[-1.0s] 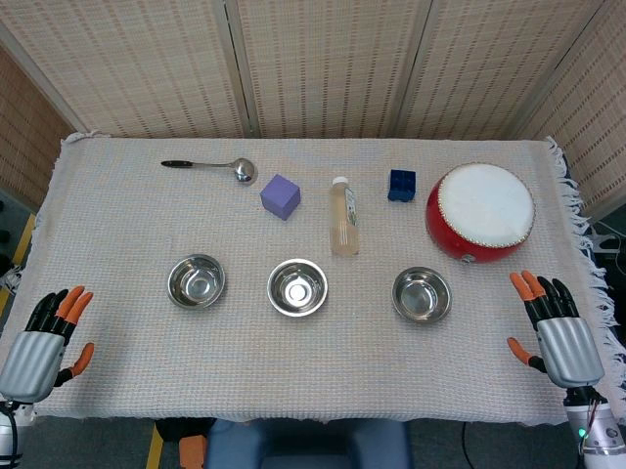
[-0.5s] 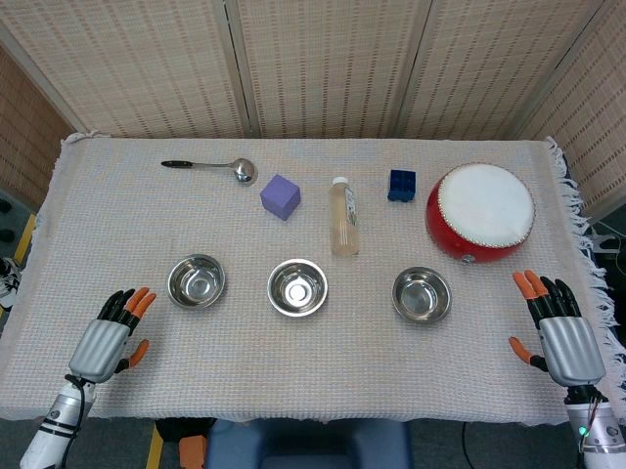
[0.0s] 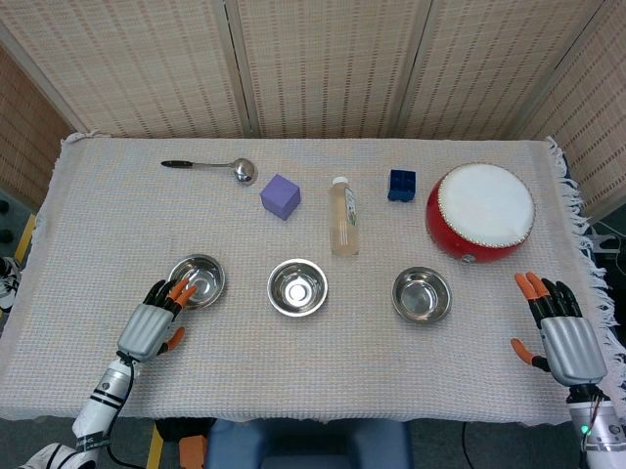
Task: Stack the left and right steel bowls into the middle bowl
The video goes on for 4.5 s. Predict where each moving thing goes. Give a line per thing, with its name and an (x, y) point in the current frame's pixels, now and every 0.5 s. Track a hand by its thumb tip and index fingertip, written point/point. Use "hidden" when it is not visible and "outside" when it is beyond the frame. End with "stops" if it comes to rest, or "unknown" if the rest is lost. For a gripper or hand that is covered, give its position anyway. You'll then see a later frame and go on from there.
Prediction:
steel bowl: (196, 281) (196, 283) (204, 270) (267, 275) (296, 285) stops
steel bowl: (422, 295) (422, 295) (422, 295) (422, 295) (422, 295) (422, 295) (422, 295) (413, 298) (360, 278) (303, 282)
left robot hand: (183, 329)/(195, 287) (186, 315)/(190, 295) (193, 302)/(195, 288) (251, 304)/(254, 290) (275, 317)/(295, 281) (240, 319)/(256, 278) (171, 318)/(177, 274) (159, 312)/(161, 266) (141, 308)/(138, 263) (122, 307)/(117, 262)
right robot hand: (513, 341)/(516, 275) (513, 344)/(516, 278) (513, 346)/(516, 279) (513, 348)/(516, 280) (515, 347)/(520, 279) (494, 348)/(491, 283) (430, 341)/(418, 305) (421, 327)/(417, 311) (376, 308)/(371, 292) (328, 305)/(315, 286)

